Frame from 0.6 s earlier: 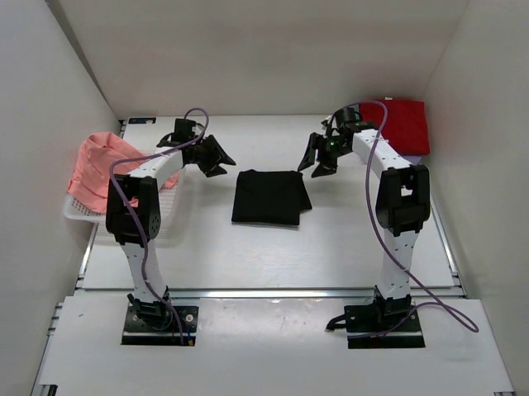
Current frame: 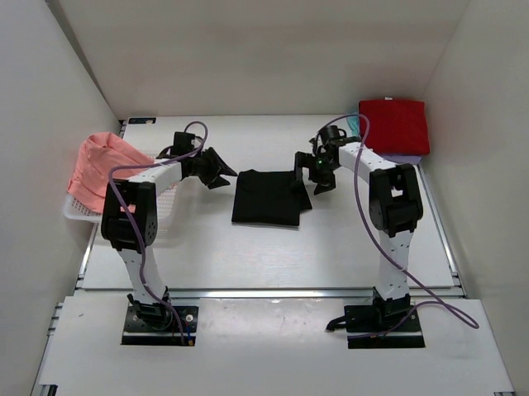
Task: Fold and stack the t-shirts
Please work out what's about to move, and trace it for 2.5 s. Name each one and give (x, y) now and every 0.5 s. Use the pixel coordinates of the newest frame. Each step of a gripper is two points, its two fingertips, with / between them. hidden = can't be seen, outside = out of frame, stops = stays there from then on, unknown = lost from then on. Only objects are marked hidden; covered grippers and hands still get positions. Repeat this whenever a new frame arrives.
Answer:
black folded t-shirt: (269, 197) (267, 196) (344, 152) (372, 121) (387, 122) (392, 126)
robot's left gripper: (228, 183)/(236, 174) (227, 171)/(234, 162) (240, 178)/(247, 169) (247, 193)/(254, 185) (239, 197)/(254, 180) (230, 190)/(247, 177)
robot's right gripper: (291, 188)/(313, 192) (285, 191)/(285, 192) (361, 140)/(362, 140) (405, 103)/(406, 103) (412, 98)/(438, 96) (410, 106)/(447, 106)

